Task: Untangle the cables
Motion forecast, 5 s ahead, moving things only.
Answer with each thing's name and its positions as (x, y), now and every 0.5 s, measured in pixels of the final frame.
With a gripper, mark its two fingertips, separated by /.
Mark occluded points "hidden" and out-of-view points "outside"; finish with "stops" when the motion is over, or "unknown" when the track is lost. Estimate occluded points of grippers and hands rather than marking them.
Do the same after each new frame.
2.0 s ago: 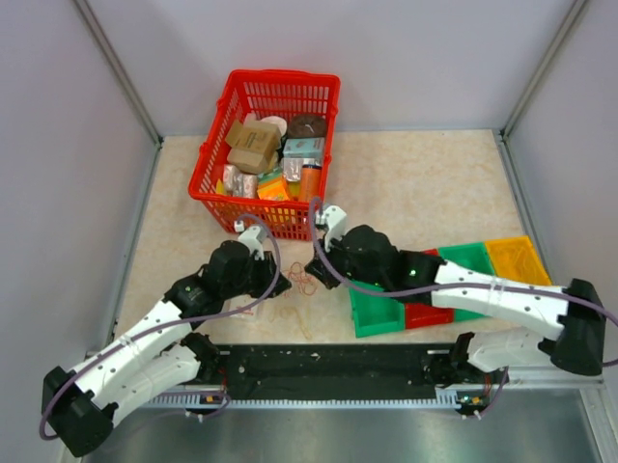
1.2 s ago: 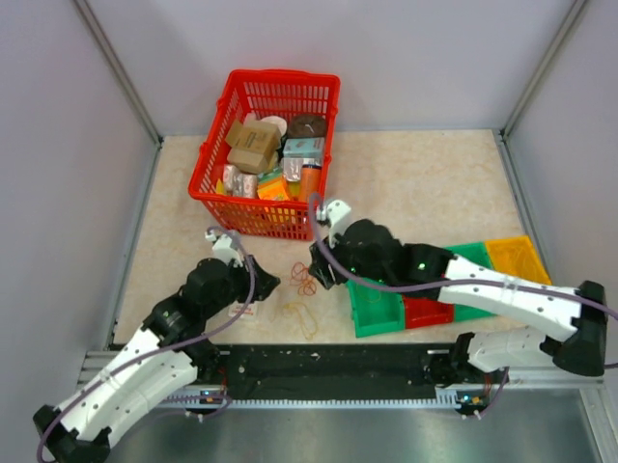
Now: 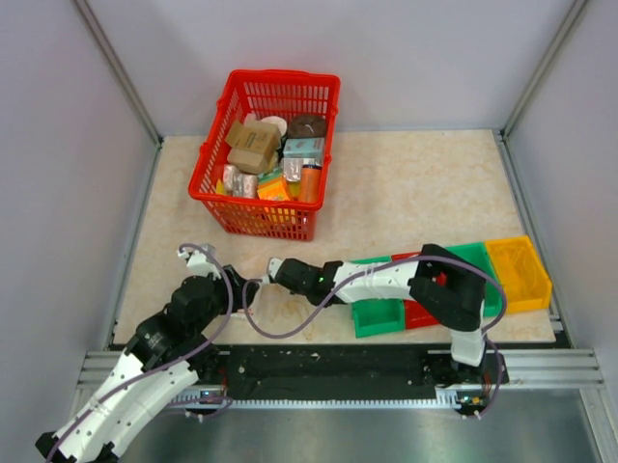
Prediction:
yellow cable: (297, 309) (343, 246) (420, 199) (485, 243) (499, 277) (508, 269) (503, 273) (498, 276) (497, 278) (501, 278) (503, 279)
robot's left gripper: (241, 288)/(257, 285) (247, 283)/(263, 279) (262, 284)/(279, 282) (271, 287)/(288, 286) (274, 283)/(291, 283) (275, 278)/(292, 278) (277, 278)/(293, 278) stops
robot's right gripper: (321, 277)/(321, 276) (321, 222)/(321, 222) (452, 165)/(453, 165) (537, 225)/(538, 226) (549, 241)/(550, 242) (562, 204)/(562, 205) (556, 246)/(556, 246) (526, 273)/(526, 273) (519, 285)/(520, 287) (506, 255)/(529, 283) (502, 267)/(516, 295)

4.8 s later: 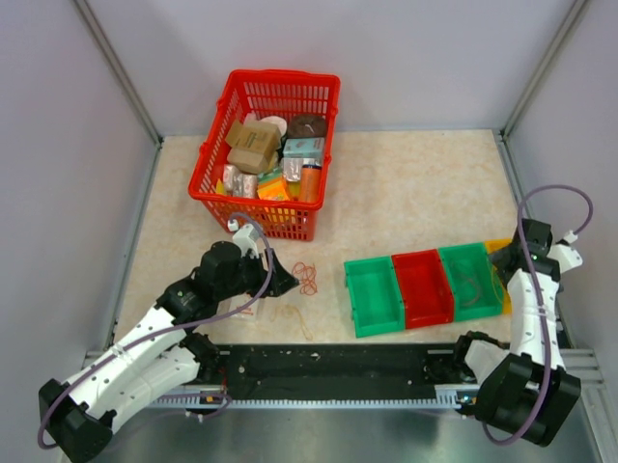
orange cable: (304, 279) (304, 279) (304, 279) (304, 279) (304, 279) (304, 279) (304, 279) (304, 279) (304, 279) (304, 279) (314, 260)
yellow cable: (503, 279) (504, 280) (513, 276) (517, 272) (517, 272) (517, 272) (517, 272) (517, 272) hidden (517, 272) (517, 272)
yellow cable: (294, 319) (294, 319) (294, 319) (294, 319) (294, 319) (294, 319) (296, 314) (331, 259) (464, 240) (490, 259) (505, 268)
robot's left gripper: (281, 281)/(297, 281) (281, 281)/(297, 281) (281, 281)/(297, 281) (278, 279)/(295, 279) (255, 289)/(273, 283) (238, 286)/(254, 279) (237, 287)/(252, 280) (267, 289)/(290, 285) (286, 283)/(311, 282) (304, 287)/(312, 287) (312, 276)/(312, 276)
robot's right gripper: (501, 268)/(518, 298) (508, 278)/(513, 288) (513, 283)/(514, 284) (500, 236)/(519, 259) (320, 287)/(342, 273) (281, 320)/(297, 303) (293, 304)/(294, 304) (322, 253)/(322, 252) (474, 227)/(474, 228) (517, 258)/(517, 259) (524, 263)/(525, 264)

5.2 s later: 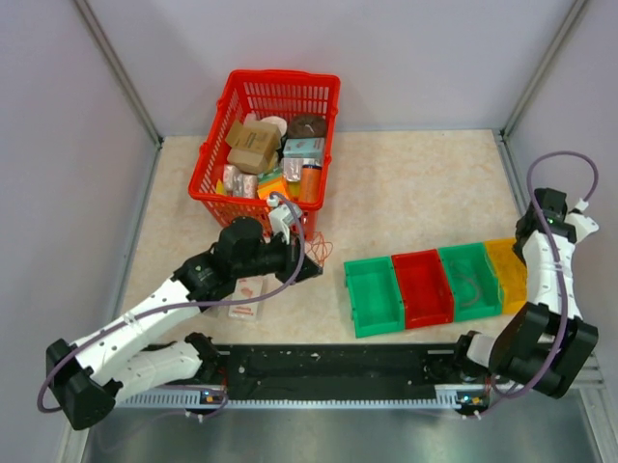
orange cable: (319, 251) (338, 244) (330, 254) (316, 267) (307, 270) (315, 263) (336, 257) (345, 255) (362, 254) (406, 258) (421, 286)
robot's left gripper: (321, 270)/(321, 270) (339, 267)/(339, 267) (331, 276)/(331, 276) (314, 291)/(314, 291) (305, 296)/(305, 296) (317, 287)/(317, 287) (343, 278)/(343, 278) (351, 280)/(351, 280) (346, 279)/(352, 286) (326, 271)/(338, 283) (322, 272)/(334, 284)
robot's right gripper: (531, 266)/(532, 267) (522, 251)/(542, 272) (494, 229)/(517, 246) (508, 258)/(511, 261) (512, 269)/(514, 271) (501, 227)/(532, 251) (374, 249)/(392, 243) (342, 262)/(344, 265) (352, 252)/(352, 252) (409, 255)/(409, 256) (416, 275)/(434, 277)

